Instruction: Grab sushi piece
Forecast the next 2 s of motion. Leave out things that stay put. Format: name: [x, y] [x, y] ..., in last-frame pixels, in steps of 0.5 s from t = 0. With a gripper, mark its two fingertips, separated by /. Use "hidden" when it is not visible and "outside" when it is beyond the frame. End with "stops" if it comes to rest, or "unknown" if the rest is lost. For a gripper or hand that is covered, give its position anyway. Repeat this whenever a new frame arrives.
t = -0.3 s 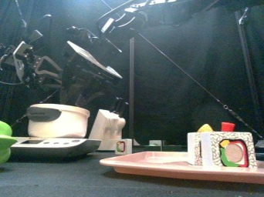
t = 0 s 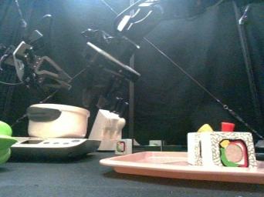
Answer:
right gripper: [86, 107]/[101, 108] [159, 117]/[162, 116] [204, 127]/[198, 125] [204, 144]/[198, 139] [200, 159]/[196, 151]

